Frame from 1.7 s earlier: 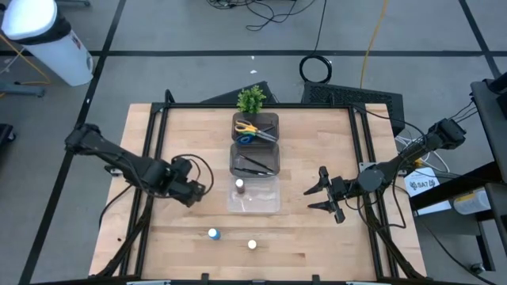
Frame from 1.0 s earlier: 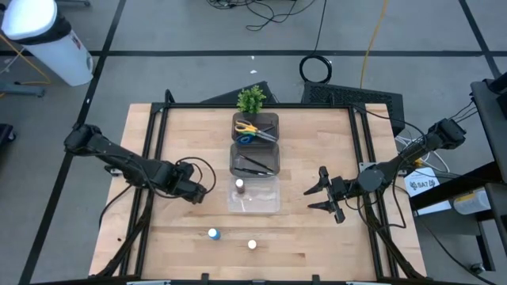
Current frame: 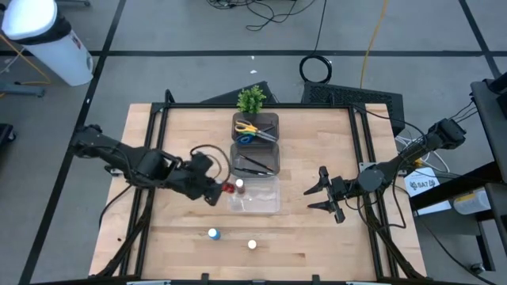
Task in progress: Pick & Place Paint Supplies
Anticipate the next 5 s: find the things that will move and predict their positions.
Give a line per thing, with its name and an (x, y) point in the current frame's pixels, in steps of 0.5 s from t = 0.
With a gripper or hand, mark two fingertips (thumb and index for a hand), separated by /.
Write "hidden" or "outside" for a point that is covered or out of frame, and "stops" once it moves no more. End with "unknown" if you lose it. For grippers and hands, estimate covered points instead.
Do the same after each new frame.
red paint bottle with white cap: (227, 188) hidden hidden hidden hidden hidden hidden hidden (272, 190) stops
robot's left gripper: (216, 182)/(221, 186) (260, 179)/(263, 185) (263, 178)/(266, 184) (265, 183)/(268, 188) (266, 184)/(270, 189) (265, 179)/(275, 193) (246, 184)/(257, 201) (215, 223)/(230, 240) (201, 220)/(217, 234) (202, 223)/(217, 237) (208, 229)/(216, 236)

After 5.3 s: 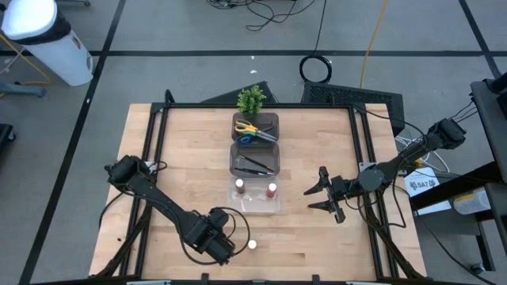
blue paint bottle with white cap: hidden (229, 224) hidden hidden hidden hidden hidden hidden (240, 202) stops
robot's left gripper: (210, 229)/(215, 234) (220, 219)/(225, 224) (234, 185)/(239, 190) (232, 190)/(237, 194) (234, 193)/(239, 197) (235, 196)/(239, 200) (233, 196)/(242, 205) (243, 196)/(252, 208) (257, 235)/(260, 251) (253, 232)/(256, 248) (251, 222)/(252, 241)
robot's right gripper: (307, 206)/(303, 195) (307, 206)/(303, 195) (306, 206)/(303, 195) (306, 206)/(303, 195) (306, 205)/(303, 195) (306, 205)/(303, 195) (306, 205)/(303, 195) (306, 205)/(303, 195) (306, 205)/(303, 195) (306, 205)/(303, 195) (302, 221)/(298, 210)

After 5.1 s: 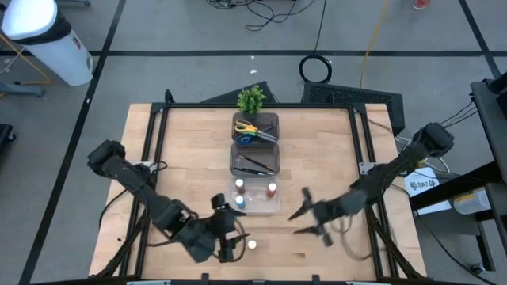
tan paint bottle with white cap: (252, 245) (251, 244) (251, 243) (251, 244) (252, 245) (252, 245) (252, 245) (252, 245) (256, 245) (267, 216) (272, 199)
passerby's hand: outside outside outside (146, 13)/(148, 19) (59, 56)/(60, 65) (23, 146)/(20, 156) outside outside outside outside outside
robot's left gripper: (247, 216)/(250, 235) (245, 214)/(249, 232) (245, 213)/(249, 232) (245, 212)/(249, 231) (246, 211)/(250, 230) (246, 211)/(250, 230) (246, 211)/(250, 229) (246, 211)/(250, 229) (249, 212)/(254, 231) (257, 206)/(263, 224) (262, 190)/(270, 206)
robot's right gripper: (294, 230)/(290, 219) (259, 258)/(254, 246) (254, 253)/(248, 239) (256, 258)/(251, 244) (254, 252)/(249, 238) (254, 251)/(250, 236) (252, 252)/(248, 238) (252, 252)/(249, 241) (254, 254)/(251, 247) (268, 220)/(266, 213) (272, 198)/(271, 192)

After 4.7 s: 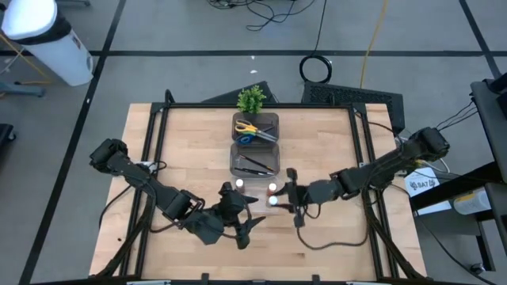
robot's left gripper: (259, 200)/(266, 217) (263, 183)/(272, 198) (265, 168)/(275, 181) (268, 155)/(279, 166) (278, 174)/(282, 189) (253, 205)/(246, 223) (218, 178)/(209, 193) (193, 166)/(187, 181) (200, 165)/(197, 179) stops
robot's right gripper: (271, 206)/(270, 199) (268, 204)/(268, 198) (264, 209)/(264, 202) (265, 210)/(264, 201) (270, 205)/(270, 196) (303, 193)/(302, 184) (317, 184)/(316, 176) (335, 167)/(334, 160) (323, 169)/(323, 161) (317, 179)/(317, 170) (317, 180)/(317, 172)

